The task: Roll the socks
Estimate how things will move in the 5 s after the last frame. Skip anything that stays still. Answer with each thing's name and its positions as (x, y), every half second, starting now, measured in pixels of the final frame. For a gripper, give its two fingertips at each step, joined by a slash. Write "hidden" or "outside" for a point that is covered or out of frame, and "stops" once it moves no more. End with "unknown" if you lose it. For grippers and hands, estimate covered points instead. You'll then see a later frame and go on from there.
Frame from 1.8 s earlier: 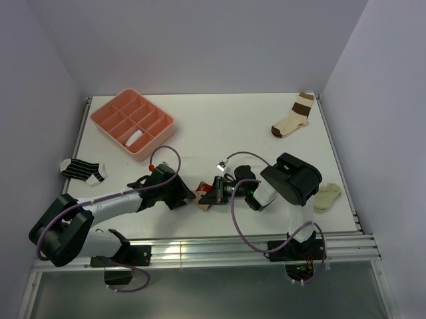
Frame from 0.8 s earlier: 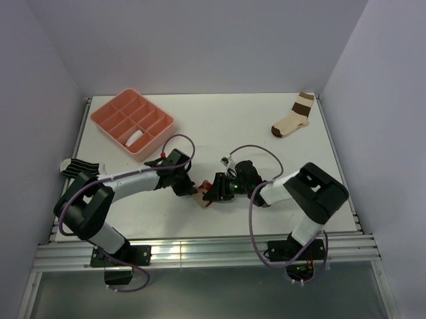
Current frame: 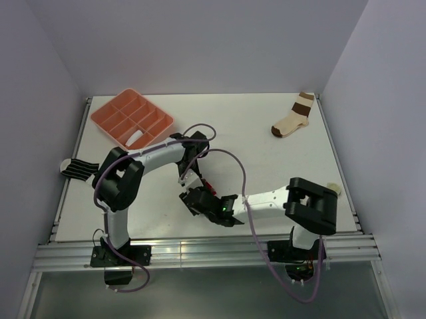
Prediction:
red and beige sock: (204, 191) (203, 192) (201, 192) (199, 194) (197, 196) (199, 196) (197, 194) hidden hidden hidden (194, 195)
robot's left gripper: (193, 189)/(193, 189) (193, 189)/(193, 189) (183, 183)/(196, 178) (180, 187)/(191, 178) (186, 197)/(193, 190) (191, 195)/(195, 192) (189, 191)/(194, 190) (190, 191)/(194, 189) (188, 191)/(195, 189) (180, 171)/(193, 163) (176, 198)/(186, 189)
robot's right gripper: (190, 200)/(199, 193) (195, 197)/(199, 194) (200, 198)/(203, 196) (196, 198)/(198, 198) (196, 201)/(197, 201) (197, 200)/(200, 200) (195, 195)/(204, 190) (190, 202)/(199, 194) (196, 198)/(196, 198) stops

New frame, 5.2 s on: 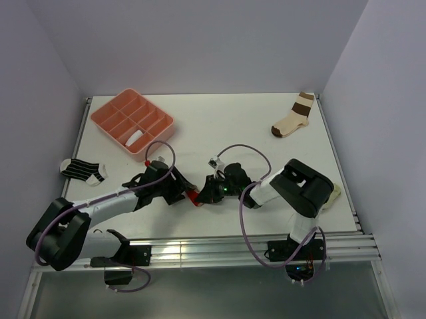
red and beige sock: (194, 195) (196, 196) (200, 196) (202, 192) (182, 162) (160, 131) (147, 113) (150, 117) (152, 121) (156, 122) (157, 122)
robot's left gripper: (184, 196)/(194, 187) (189, 199)/(197, 191) (196, 197)/(203, 189) (203, 191)/(204, 190) (200, 162)/(202, 162) (163, 104)/(165, 104) (143, 114)/(145, 114) (151, 120)/(152, 120) (157, 121)/(158, 121) (160, 115)/(162, 116) (161, 118)/(162, 119)
robot's right gripper: (196, 200)/(197, 200) (199, 200)/(199, 200) (201, 199)/(202, 199) (203, 196)/(206, 197) (215, 186)/(224, 185) (225, 171)/(237, 169) (226, 167)/(239, 165) stops

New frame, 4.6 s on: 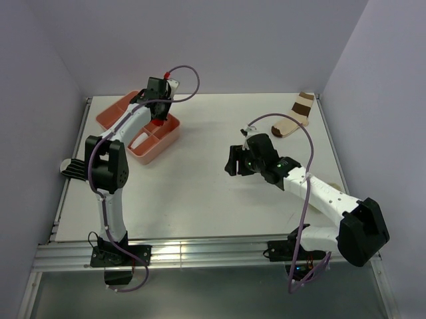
robot's left gripper: (161, 115)/(162, 116) (160, 119)/(162, 119) (159, 119)/(161, 120) (155, 121)/(156, 121) (155, 126)/(157, 127) (153, 122)/(161, 125) (155, 122)/(160, 124) (153, 121)/(162, 124) (156, 120)/(162, 123) (157, 112)/(160, 113) (158, 122)/(161, 122)

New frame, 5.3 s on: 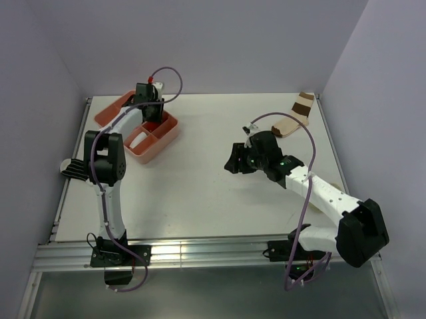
black sock with white stripes: (84, 171) (84, 171) (84, 171) (90, 172) (100, 174) (164, 178) (209, 167) (217, 163) (215, 163) (214, 164) (214, 168)
robot's left gripper: (155, 118)/(161, 119) (120, 93)/(136, 89) (82, 161)/(98, 149) (94, 175)/(103, 167) (109, 176)/(114, 170) (177, 186)/(183, 182) (221, 174)/(230, 175) (213, 158)/(224, 165) (212, 149)/(220, 153) (200, 161)/(210, 161) (215, 168)/(231, 177)
robot's right gripper: (225, 166)/(235, 166) (236, 161)/(248, 159) (243, 180)/(257, 176) (243, 183)/(257, 180) (246, 181)/(260, 178) (247, 180)/(261, 177) (247, 182)/(261, 179) (249, 181)/(263, 177) (248, 181)/(261, 180) (247, 180)/(261, 179) (251, 177)/(265, 176)

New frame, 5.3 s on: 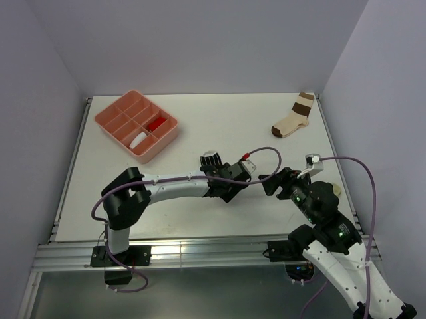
robot's left gripper: (218, 184)/(228, 193) (219, 186)/(226, 195) (219, 183)/(225, 191) (222, 187)/(222, 187) (225, 184)/(225, 184) (224, 178)/(224, 178) (223, 181)/(223, 181) (223, 181)/(223, 181) (223, 182)/(223, 182) (219, 178)/(227, 181) (216, 187)/(224, 195)
robot's right gripper: (260, 175)/(274, 176) (264, 175)/(278, 177) (265, 174)/(278, 177) (263, 171)/(277, 174) (264, 168)/(277, 171) (248, 173)/(260, 178) (235, 176)/(245, 185) (226, 176)/(233, 186) (224, 177)/(226, 181) (226, 180)/(226, 180) (226, 180)/(226, 180)

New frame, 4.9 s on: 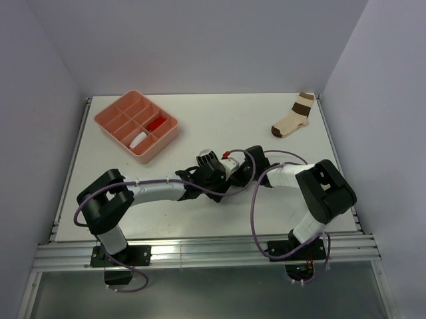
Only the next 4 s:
black sock with white stripes: (212, 169) (210, 170) (210, 171) (210, 171) (210, 171) (210, 171) (209, 173) (207, 175) (206, 176)
robot's left gripper: (216, 186)/(224, 194) (219, 180)/(227, 188) (217, 185)/(225, 193) (220, 181)/(225, 187) (219, 182)/(224, 187) (220, 185)/(220, 185) (219, 185)/(219, 185) stops
robot's right gripper: (226, 181)/(226, 181) (224, 182)/(224, 182) (223, 183)/(223, 183) (223, 183)/(223, 183) (223, 183)/(223, 183) (223, 182)/(223, 182) (223, 173)/(226, 176) (229, 165)/(233, 169) (228, 176)/(233, 179)

